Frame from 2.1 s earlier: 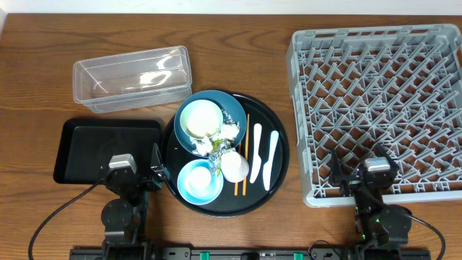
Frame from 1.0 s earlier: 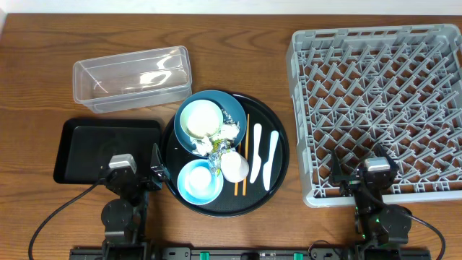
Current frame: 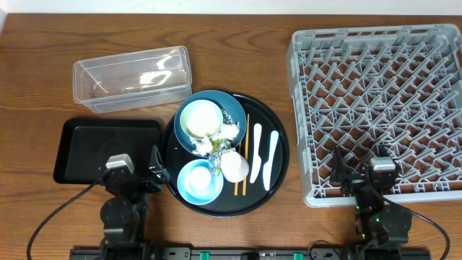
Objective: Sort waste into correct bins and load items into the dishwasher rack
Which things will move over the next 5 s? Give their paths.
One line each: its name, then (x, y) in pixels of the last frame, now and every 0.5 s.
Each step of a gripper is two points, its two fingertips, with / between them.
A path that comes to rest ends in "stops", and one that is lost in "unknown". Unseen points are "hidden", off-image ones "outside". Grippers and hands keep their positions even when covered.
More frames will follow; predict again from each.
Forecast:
yellow-green foil wrapper: (218, 155) (218, 155) (218, 155) (218, 155) hidden hidden hidden hidden hidden (165, 76) (165, 78)
robot's left gripper: (120, 156)/(155, 148) (122, 158)/(158, 150) (123, 162)/(161, 152) (137, 151)/(170, 143) (196, 137)/(226, 141) (216, 152)/(242, 160) (218, 144)/(239, 151) (228, 141)/(229, 141) (180, 78)/(181, 78) (140, 73)/(151, 70) (126, 101)/(154, 94)
robot's right gripper: (336, 149)/(377, 147) (344, 141)/(387, 140) (341, 127)/(382, 126) (316, 123)/(353, 114) (320, 120)/(359, 117) (321, 121)/(359, 118) (321, 123)/(360, 121) (322, 124)/(360, 121) (322, 125)/(361, 123) stops

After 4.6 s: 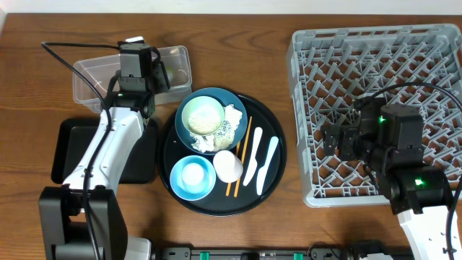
pale pink cup: (228, 166) (228, 166) (228, 166) (229, 167) (229, 167) (238, 158) (331, 115) (439, 125) (460, 143) (459, 151) (457, 156)
robot's left gripper: (134, 74)/(157, 69) (117, 127)/(150, 116) (99, 174)/(128, 148) (101, 178)/(127, 151) stops
robot's right gripper: (322, 128)/(360, 126) (321, 129)/(359, 126) (265, 128)/(299, 110) (215, 165)/(239, 140) (216, 168)/(232, 151) (226, 154)/(239, 144) (335, 95)/(354, 95) outside outside outside (461, 105)/outside

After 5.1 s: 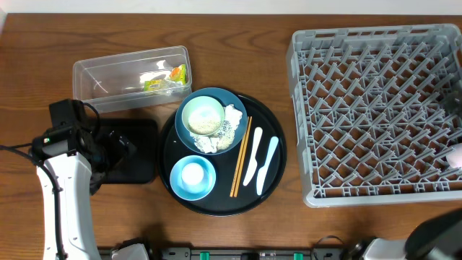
light blue cup: (193, 176) (193, 176) (193, 176) (193, 176) hidden (196, 163) (281, 113) (393, 99) (446, 119) (450, 127) (449, 126)
robot's right gripper: (452, 96)/outside (293, 104)/(327, 96) (204, 159)/(227, 133) (185, 186)/(204, 157) (188, 179)/(199, 165) (191, 176)/(202, 161) (268, 103)/(286, 95) (413, 86)/(435, 94) outside (459, 115)/outside (454, 118)/outside

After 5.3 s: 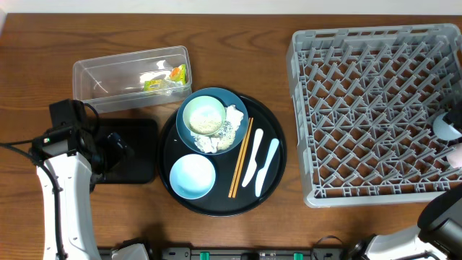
light blue bowl: (192, 176) (192, 176) (192, 176) (192, 176) (192, 176) (192, 176) (192, 176) (201, 186) (284, 130) (373, 70) (442, 35)
robot's right gripper: (452, 118)/outside (450, 118)/outside (445, 115)/outside (415, 93)/(440, 106) (290, 116)/(314, 110) (218, 162)/(237, 151) (208, 180)/(223, 174) (220, 181)/(220, 181) (253, 132)/(253, 132) (381, 48)/(381, 48) outside

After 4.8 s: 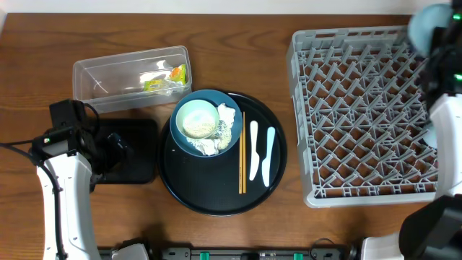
light blue bowl: (432, 30) (460, 47) hidden hidden hidden hidden hidden hidden hidden hidden hidden
robot's right gripper: outside outside outside outside (452, 80)/outside (437, 71)/outside (437, 53)/outside (422, 61)/(422, 61) (410, 64)/(411, 65) (427, 66)/(429, 66) (440, 77)/(441, 78)

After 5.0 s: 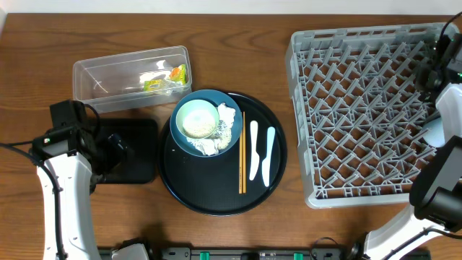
robot's right gripper: (440, 77)/(441, 78) (451, 70)/(454, 70) (456, 57)/(461, 58) (423, 66)/(427, 67) (439, 70)/(444, 71) (454, 67)/(460, 68) (461, 71)/outside (438, 50)/(444, 52) (438, 58)/(445, 59) outside outside

